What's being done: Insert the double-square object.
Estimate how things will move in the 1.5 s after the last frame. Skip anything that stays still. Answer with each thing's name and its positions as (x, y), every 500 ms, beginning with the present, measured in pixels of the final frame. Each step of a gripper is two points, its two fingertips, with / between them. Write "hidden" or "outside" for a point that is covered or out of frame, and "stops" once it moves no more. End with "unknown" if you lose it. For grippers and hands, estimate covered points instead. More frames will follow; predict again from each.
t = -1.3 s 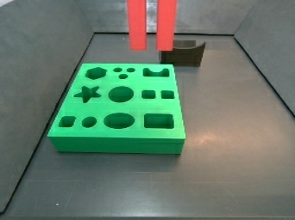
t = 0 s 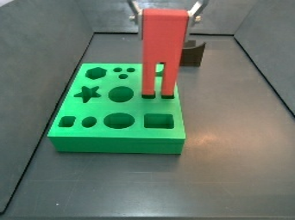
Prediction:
red double-square peg: (162, 48) (161, 50) (161, 54) (161, 63)
robot gripper: (140, 39)/(186, 42) (139, 42)/(184, 44) (139, 47)/(183, 49) (140, 58)/(183, 60)

